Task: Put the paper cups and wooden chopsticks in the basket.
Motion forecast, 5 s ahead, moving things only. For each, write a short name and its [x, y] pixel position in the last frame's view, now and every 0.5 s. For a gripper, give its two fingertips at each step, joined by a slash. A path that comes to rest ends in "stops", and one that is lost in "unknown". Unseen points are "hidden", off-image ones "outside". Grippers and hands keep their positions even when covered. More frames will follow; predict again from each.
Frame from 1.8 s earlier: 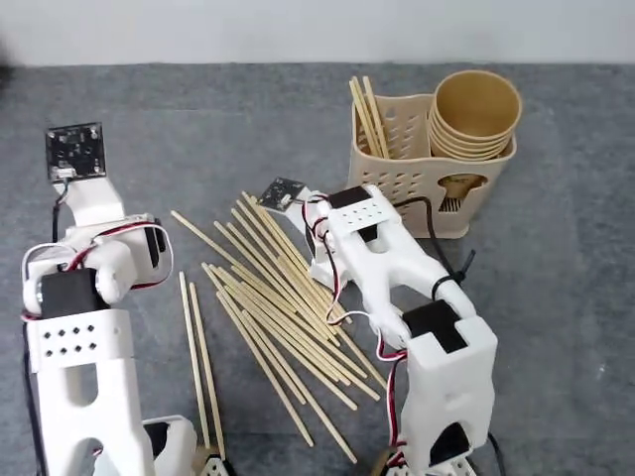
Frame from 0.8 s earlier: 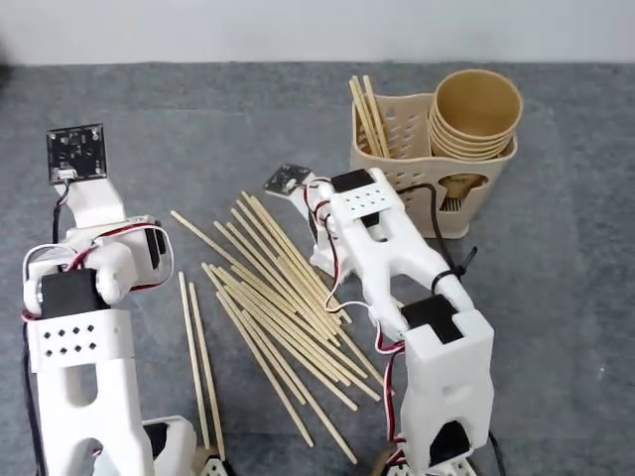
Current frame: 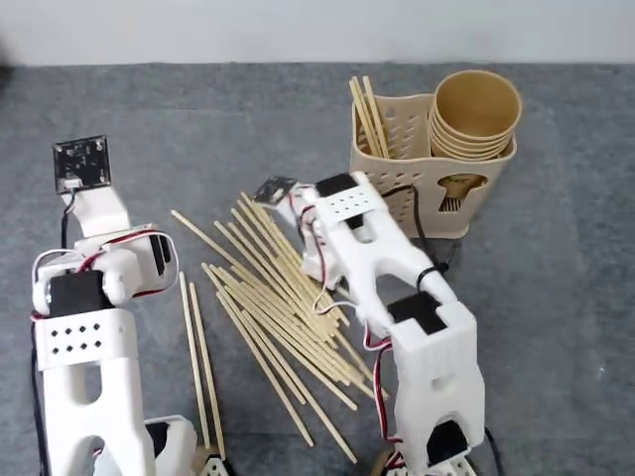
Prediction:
wooden chopstick: [314, 257] [337, 222] [373, 151] [400, 97] [389, 113] [378, 128] [372, 138] stops
wooden chopstick: [207, 371] [207, 371] [207, 371] [207, 371] [207, 371] [207, 371] [207, 371] [207, 371] [206, 370] [169, 380] [79, 405]
left gripper: [130, 283]/[152, 277] [137, 292]/[160, 285] [144, 296]/[167, 290] [149, 300]/[173, 295] [148, 305]/[173, 301] [147, 310]/[173, 308] [148, 310]/[175, 309] [160, 309]/[187, 307] [176, 310]/[200, 309] [177, 295]/[199, 293] [165, 261]/[200, 258]
right gripper: [317, 269]/[326, 262] [326, 222]/[336, 215] [351, 101]/[366, 96] [371, 20]/[391, 16] [370, 103]/[394, 95] [370, 185]/[397, 175] [375, 232]/[405, 221] [385, 228]/[413, 219] stops

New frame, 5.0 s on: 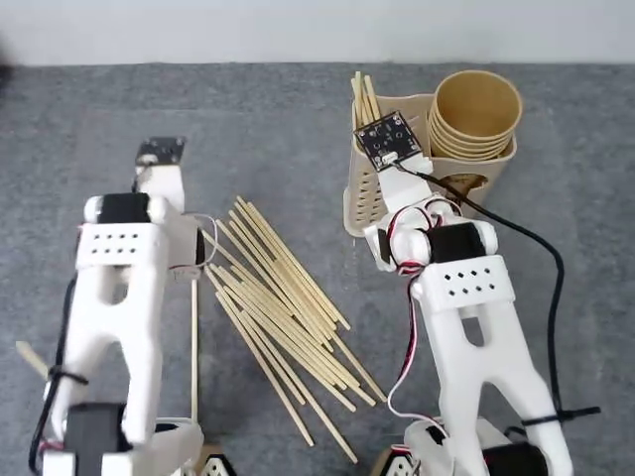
wooden chopstick: [195, 355] [195, 355] [195, 355] [184, 341] [173, 316] [200, 226] [261, 89] [340, 40] [375, 137] [375, 142] [375, 145]
wooden chopstick: [79, 405] [46, 430] [22, 448] stops
left gripper: [165, 261]/[200, 258] [148, 276]/[189, 274] [151, 290]/[192, 288] [175, 291]/[196, 291] [175, 254]/[187, 254] [195, 165]/[206, 163] [238, 42]/[248, 37] [308, 2]/[319, 0] [314, 30]/[360, 22] [139, 98]/[180, 84] [28, 190]/[59, 171]
right gripper: [384, 228]/[413, 219] [385, 232]/[412, 223] [385, 234]/[412, 226] [385, 234]/[412, 226] [386, 233]/[412, 226] [395, 229]/[418, 224] [439, 209]/[457, 208] [472, 198]/[482, 198] [471, 191]/[481, 191] [453, 194]/[463, 194] [443, 195]/[452, 195]

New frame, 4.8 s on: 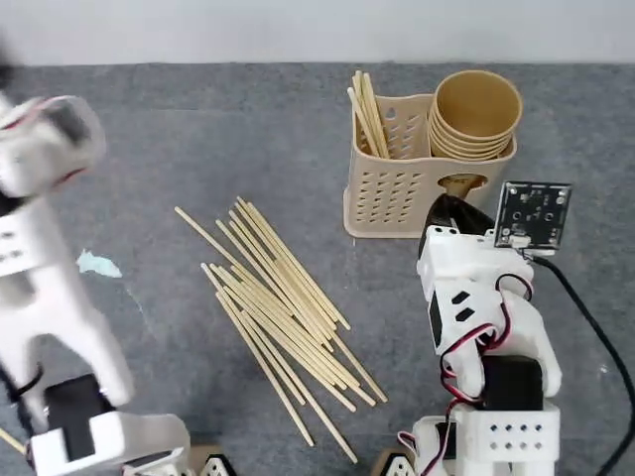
left gripper: [35, 139]/[71, 121] [19, 268]/[41, 246] [3, 397]/[11, 372] [4, 420]/[17, 392] [10, 417]/[31, 386] [14, 415]/[43, 382] [25, 369]/[56, 342] [85, 303]/[125, 292] [139, 270]/[174, 268] [169, 257]/[190, 254] [123, 269]/[148, 261]
right gripper: [443, 195]/[452, 195] [443, 195]/[452, 195] [443, 195]/[452, 195] [439, 197]/[449, 197] [434, 198]/[444, 198] [430, 199]/[440, 199] [428, 201]/[439, 201] [397, 216]/[412, 214] [355, 247]/[373, 240] [317, 283]/[337, 270] [277, 254]/[297, 241]

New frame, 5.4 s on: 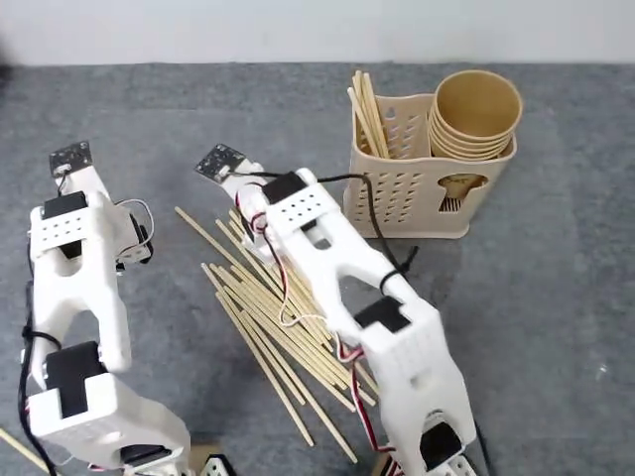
wooden chopstick: [288, 259] [289, 252] [286, 238] [290, 194] [305, 136] [343, 113] [380, 89] [386, 77] [392, 66] [394, 97] [382, 137]
right gripper: [261, 244]/[281, 231] [259, 236]/[268, 229] [258, 222]/[266, 215] [262, 175]/[271, 168] [277, 114]/[288, 107] [320, 84]/[332, 79] [362, 55]/[375, 52] [372, 49]/[385, 46] [377, 11]/[391, 9] [380, 46]/[398, 44] [358, 105]/[393, 97]

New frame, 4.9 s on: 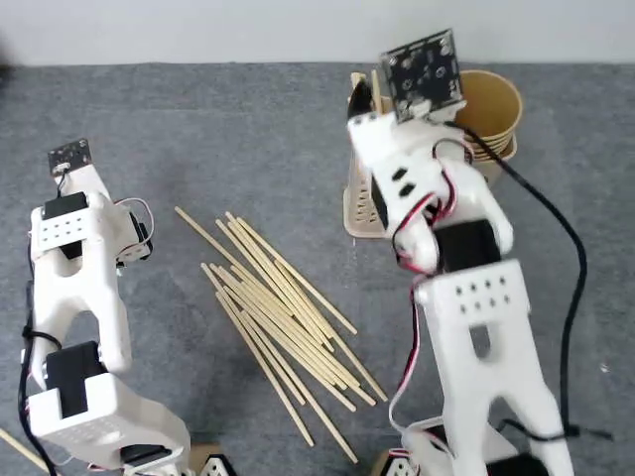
wooden chopstick: [253, 333] [253, 333] [253, 333] [253, 333] [253, 333] [253, 333] [253, 333] [251, 336] [250, 337] [250, 338] [244, 344]
left gripper: [122, 267]/[146, 258] [122, 268]/[146, 260] [152, 285]/[173, 279] [183, 302]/[200, 297] [213, 319]/[227, 316] [214, 315]/[239, 307] [213, 319]/[247, 307] [208, 327]/[244, 314] [207, 329]/[243, 316] [209, 319]/[243, 306] [208, 329]/[236, 319]
right gripper: [361, 80]/[397, 73] [344, 203]/[375, 193] [355, 213]/[384, 204] [366, 222]/[394, 215] [377, 231]/[403, 225] stops

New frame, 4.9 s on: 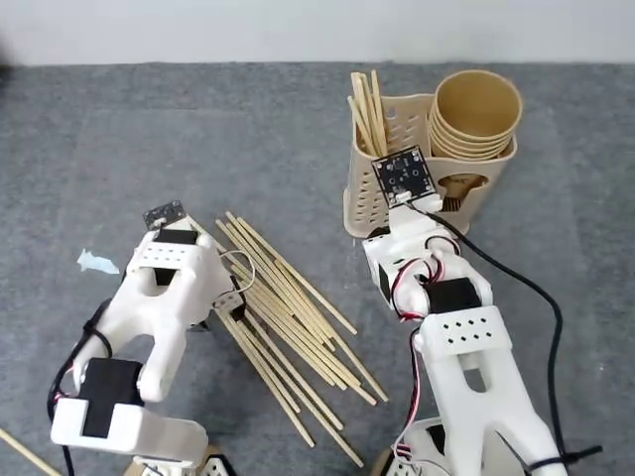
wooden chopstick: [260, 372] [239, 385] [239, 385] [238, 385] [231, 387] [231, 387] [231, 387] [228, 391] stops
wooden chopstick: [248, 342] [230, 349] [230, 349] [229, 349] [224, 349] stops
left gripper: [207, 330]/[239, 318] [210, 324]/[224, 319] [210, 324]/[224, 319] [208, 318]/[221, 313] [195, 287]/[207, 283] [195, 311]/[220, 301] [195, 336]/[232, 319] [198, 335]/[225, 323] [202, 326]/[216, 322] [192, 326]/[207, 323] [188, 334]/[220, 325]

